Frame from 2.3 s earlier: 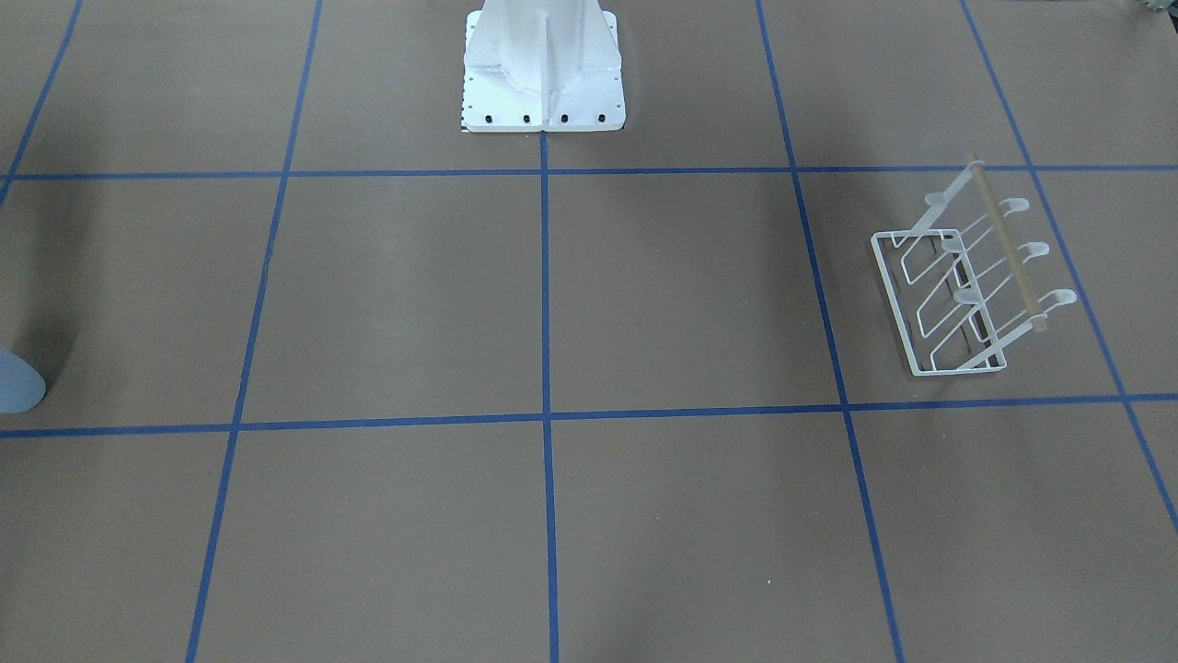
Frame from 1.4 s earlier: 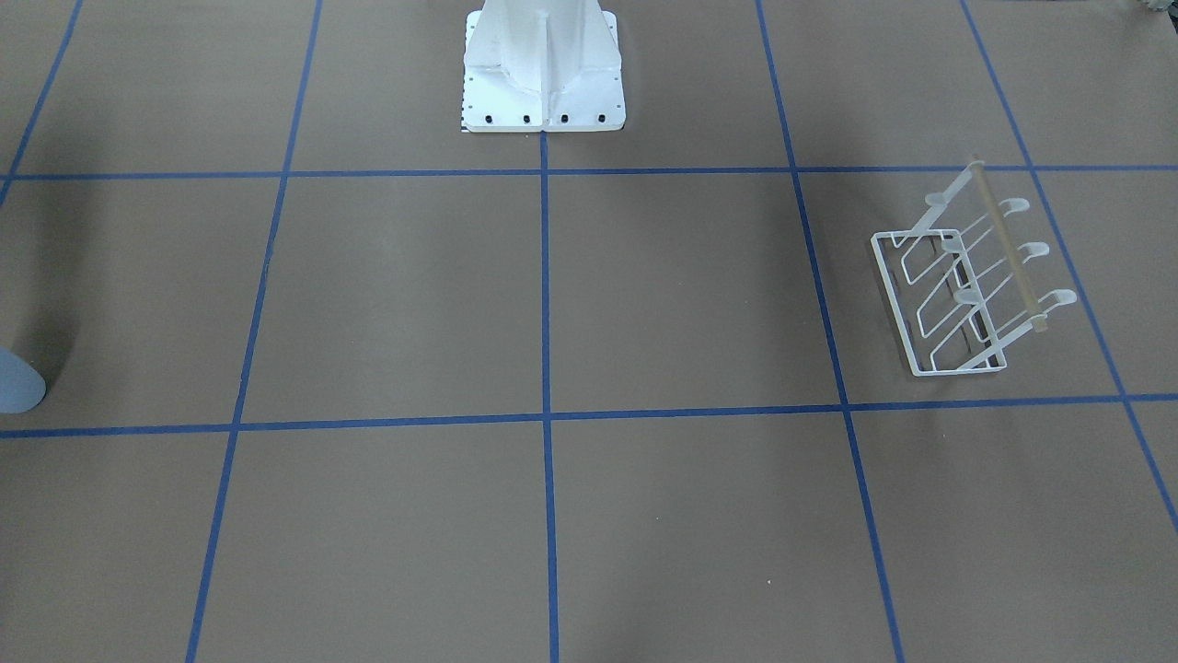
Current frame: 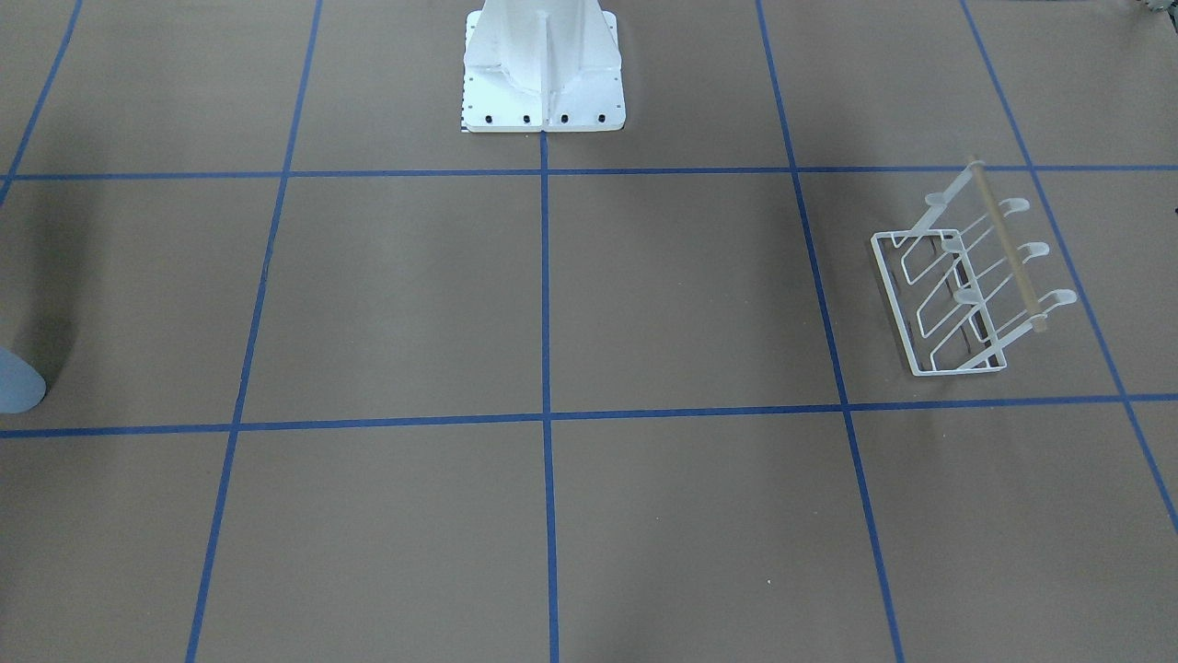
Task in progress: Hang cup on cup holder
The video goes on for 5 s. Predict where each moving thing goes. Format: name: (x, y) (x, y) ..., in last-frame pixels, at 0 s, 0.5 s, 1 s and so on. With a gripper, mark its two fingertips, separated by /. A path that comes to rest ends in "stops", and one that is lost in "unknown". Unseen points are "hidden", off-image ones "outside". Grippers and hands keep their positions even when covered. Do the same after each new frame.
light blue cup: (7, 379) (7, 379) (7, 379) (5, 379) (2, 378) (41, 357) (163, 295) (281, 236) (372, 198) (464, 160) (522, 120)
robot's left gripper: outside outside outside outside outside outside/(1168, 216) (1127, 245)/(1075, 232) (956, 245)/(912, 225) (834, 222)/(790, 196) (755, 206)/(712, 181) (676, 178)/(648, 148)
robot's right gripper: outside outside outside outside outside outside (127, 280)/(124, 281) (292, 229)/(290, 230) (395, 194)/(392, 196) (472, 176)/(470, 178) (494, 125)/(493, 127)

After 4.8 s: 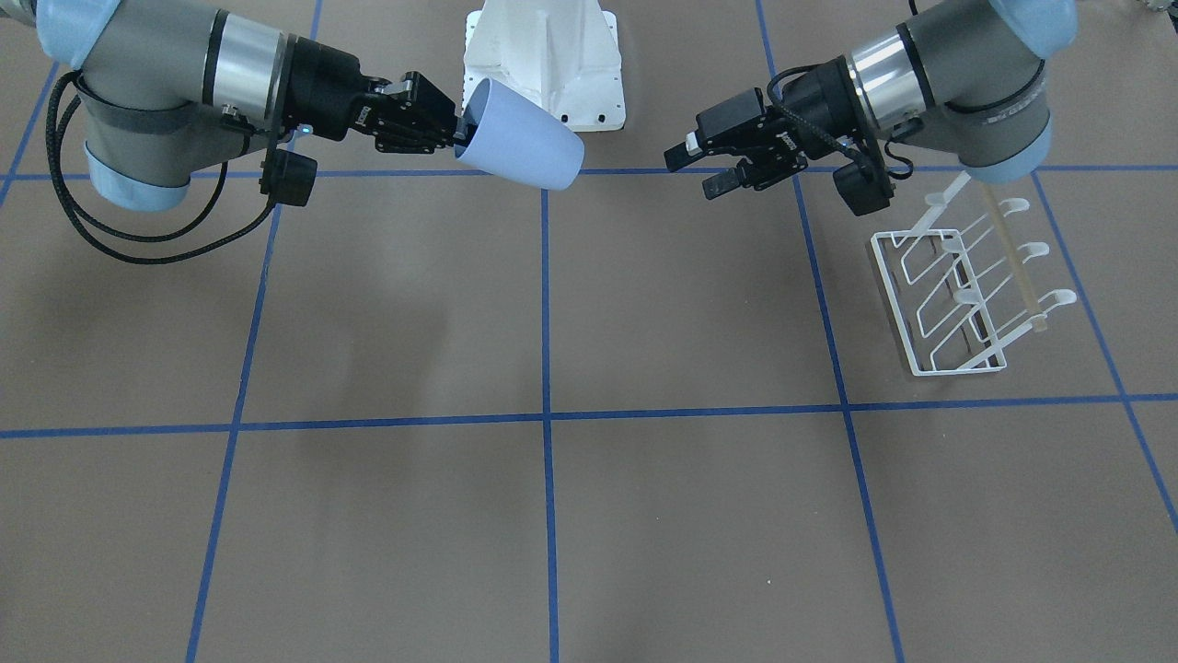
light blue cup: (519, 136) (527, 94) (533, 62) (537, 51) (541, 40) (541, 35) (536, 40) (541, 46) (555, 55) (669, 192) (783, 328)
robot's left gripper: (713, 191)/(676, 164) (626, 139)/(613, 104) (605, 91)/(613, 51) (593, 77)/(608, 38) (582, 66)/(596, 27) (577, 56)/(592, 18) (569, 44)/(581, 18) (572, 48)/(585, 25) (612, 84)/(627, 55) (680, 197)/(685, 164) (795, 303)/(776, 280)
robot's right gripper: (488, 147)/(486, 148) (503, 94)/(502, 96) (498, 71)/(498, 73) (502, 56)/(502, 59) (516, 46)/(516, 48) (520, 39)/(520, 41) (518, 30)/(516, 49) (472, 18)/(477, 64) (415, 56)/(425, 111) (313, 199)/(305, 252) (238, 288)/(211, 334)

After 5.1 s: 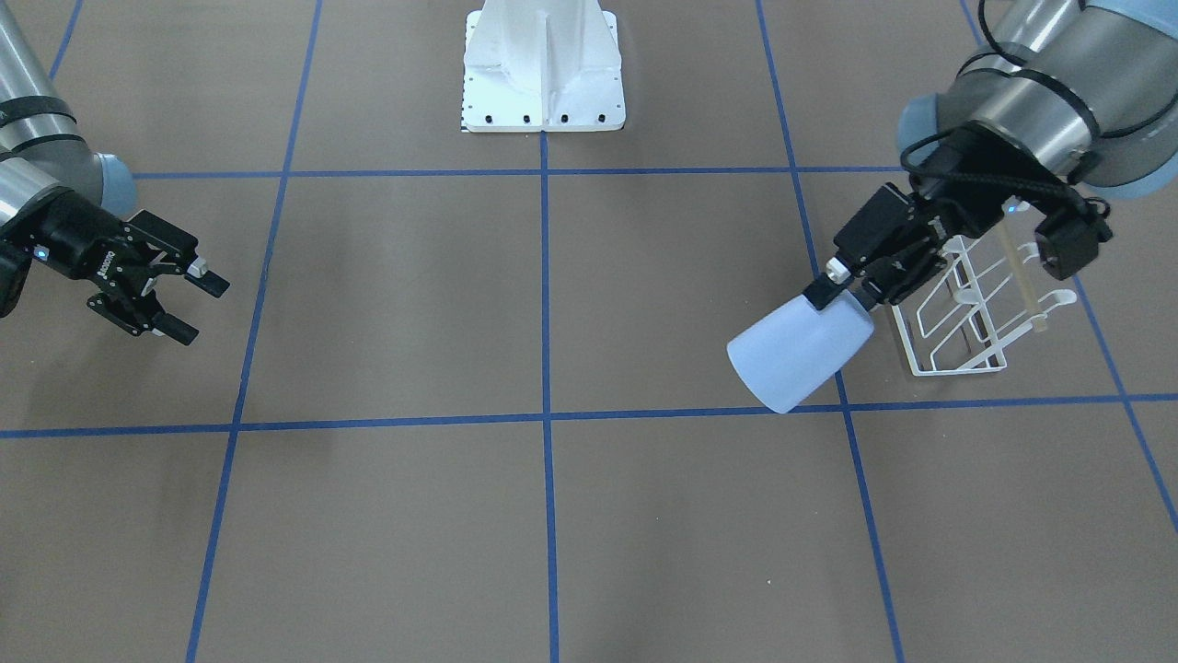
light blue cup: (801, 350) (960, 345) (996, 291) (1011, 250) (1007, 264) (1002, 277) (994, 286) (984, 294) (972, 304) (959, 314) (950, 321)
robot's left gripper: (823, 316)/(801, 296) (999, 327)/(955, 314) (1047, 227)/(987, 219) (1062, 232)/(1002, 228) (1055, 249)/(998, 246) (1043, 255)/(989, 252) (1041, 262)/(987, 260) (1026, 269)/(974, 268) (1014, 277)/(963, 275) (1010, 296)/(961, 295) (1008, 287)/(942, 284)
robot's right gripper: (228, 294)/(200, 338) (141, 336)/(92, 375) (22, 366)/outside outside outside outside stops

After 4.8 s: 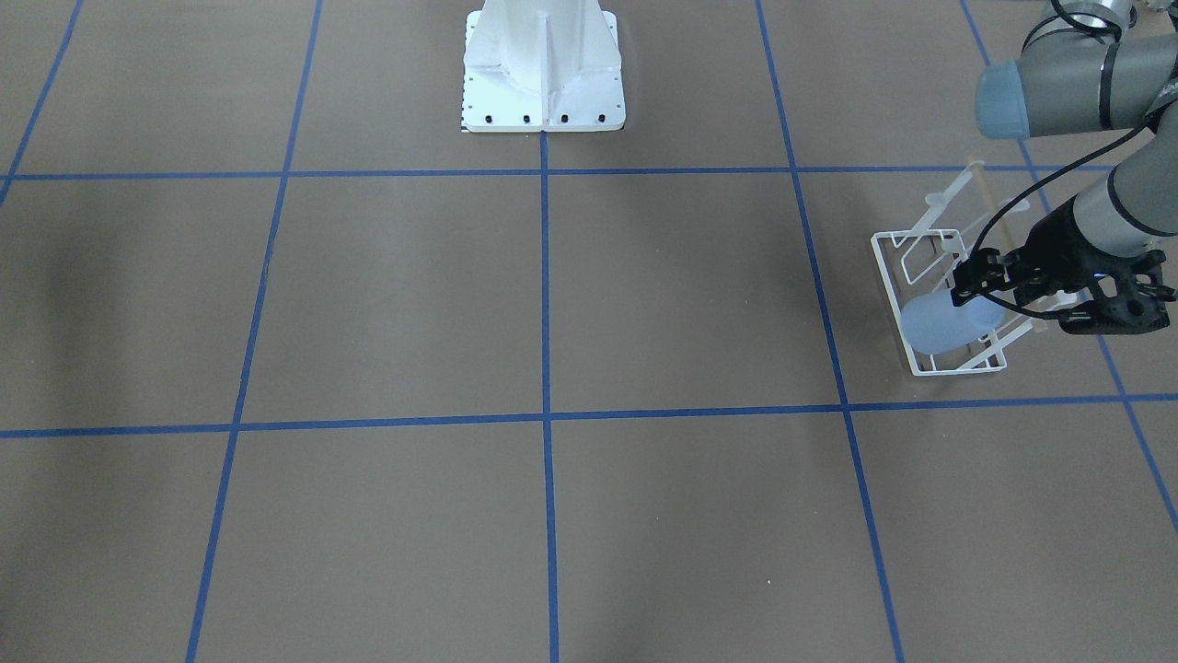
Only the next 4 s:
robot's left gripper: (1015, 295)/(951, 294) (1010, 264)/(943, 259) (1130, 234)/(1054, 221) outside/(1151, 227) outside stops

